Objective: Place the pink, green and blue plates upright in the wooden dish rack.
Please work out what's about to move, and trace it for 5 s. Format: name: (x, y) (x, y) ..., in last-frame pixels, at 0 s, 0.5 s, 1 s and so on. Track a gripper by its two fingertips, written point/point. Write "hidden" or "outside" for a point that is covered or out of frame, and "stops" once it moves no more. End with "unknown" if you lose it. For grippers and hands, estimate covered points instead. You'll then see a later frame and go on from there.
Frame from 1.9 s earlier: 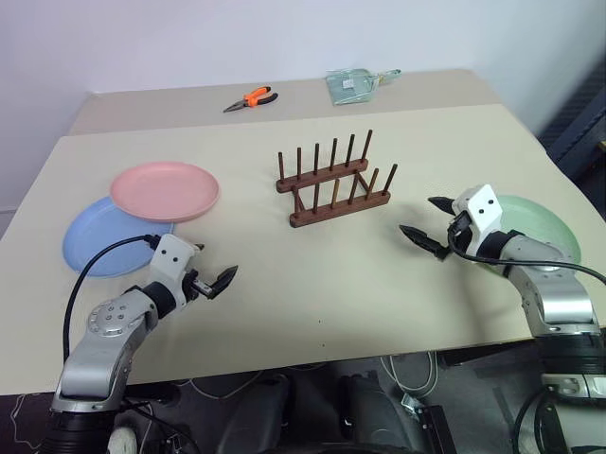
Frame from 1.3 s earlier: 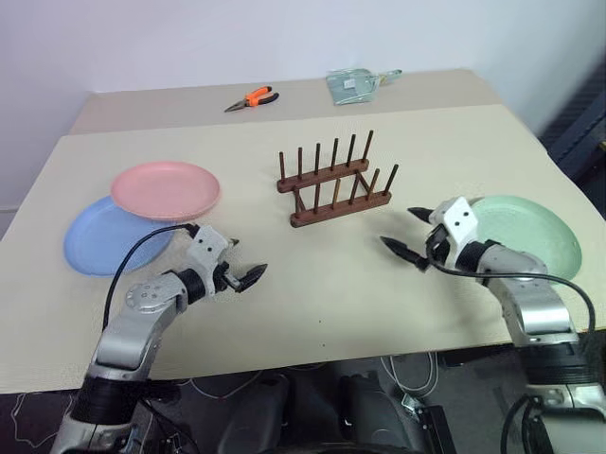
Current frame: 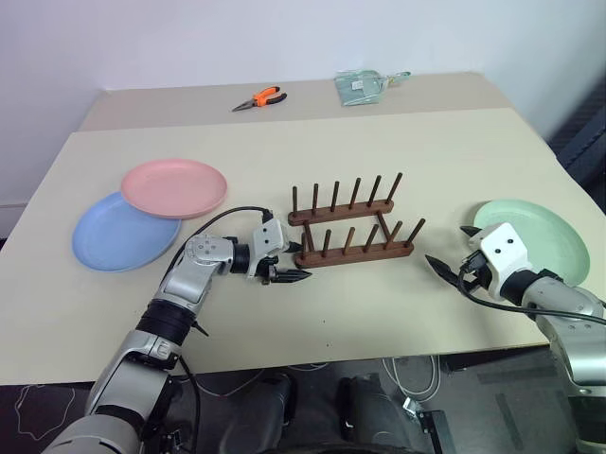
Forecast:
wooden dish rack: (352, 228) (352, 228) (351, 211) (346, 200) stops
pink plate: (174, 188) (174, 188) (175, 190) (166, 193) (171, 190) (183, 185) (217, 157) (280, 122) (332, 100) (370, 113) (409, 127)
left gripper: (305, 247)/(312, 273) (299, 270)/(305, 286) (306, 243)/(316, 256) (242, 217)/(265, 229) (104, 158)/(145, 151) (134, 191)/(149, 187) (171, 173)/(176, 170) (229, 121)/(234, 119) (237, 102)/(264, 89) (265, 161)/(288, 165) (294, 219)/(312, 241)
right gripper: (424, 254)/(459, 227) (401, 267)/(408, 259) (380, 249)/(385, 242) (370, 257)/(384, 235) (346, 264)/(366, 230) (347, 257)/(368, 222) (347, 231)/(364, 201) (333, 184)/(341, 171) (335, 151)/(337, 149) (370, 148)/(374, 145) (406, 144)/(412, 141)

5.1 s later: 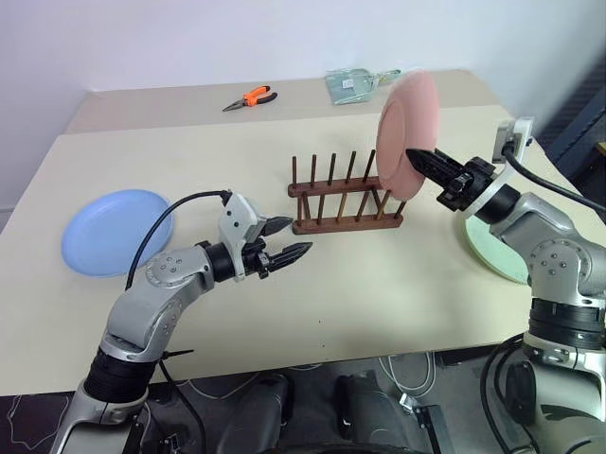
pink plate: (407, 135) (405, 164) (401, 163) (403, 163) (407, 163) (401, 163) (401, 163) (402, 163) (405, 163) (405, 164) (391, 161)
green plate: (523, 242) (523, 242) (523, 237) (518, 187) (452, 41) (348, 126) (354, 147) (357, 163) (359, 164) (360, 165) (346, 164)
blue plate: (117, 233) (120, 232) (117, 234) (118, 233) (119, 232) (116, 234) (116, 234) (117, 233) (117, 232) (133, 224) (247, 101)
left gripper: (294, 219)/(313, 243) (291, 228)/(310, 251) (297, 231)/(315, 254) (289, 229)/(307, 253) (257, 222)/(278, 240) (256, 226)/(278, 245) (255, 224)/(282, 247) (223, 223)/(250, 242) (94, 247)/(108, 235) (85, 247)/(91, 240) (182, 93)/(187, 89)
right gripper: (405, 150)/(411, 148) (465, 113)/(498, 104) (448, 250)/(479, 238) (479, 189)/(484, 185) (463, 18)/(471, 17) (348, 89)/(356, 88) (349, 89)/(371, 90) (340, 97)/(373, 84) (271, 173)/(294, 120) (262, 189)/(284, 128) (259, 208)/(269, 149)

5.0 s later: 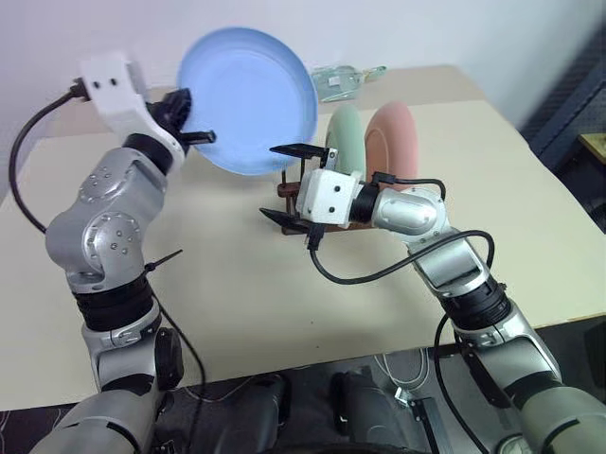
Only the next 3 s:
pink plate: (391, 161) (394, 161) (394, 161) (394, 161) (394, 161) (396, 162) (403, 165)
blue plate: (247, 101) (267, 127) (273, 72) (288, 108) (299, 166) (301, 166) (310, 166)
left gripper: (182, 93)/(187, 89) (211, 104)/(217, 101) (38, 140)/(76, 112) (155, 194)/(188, 194) (228, 228)/(259, 246) (231, 230)/(262, 247) (221, 229)/(251, 246)
right gripper: (259, 208)/(269, 149) (261, 187)/(260, 182) (254, 140)/(258, 133) (276, 126)/(280, 123) (288, 138)/(292, 136) (308, 123)/(343, 104) (446, 81)/(493, 53)

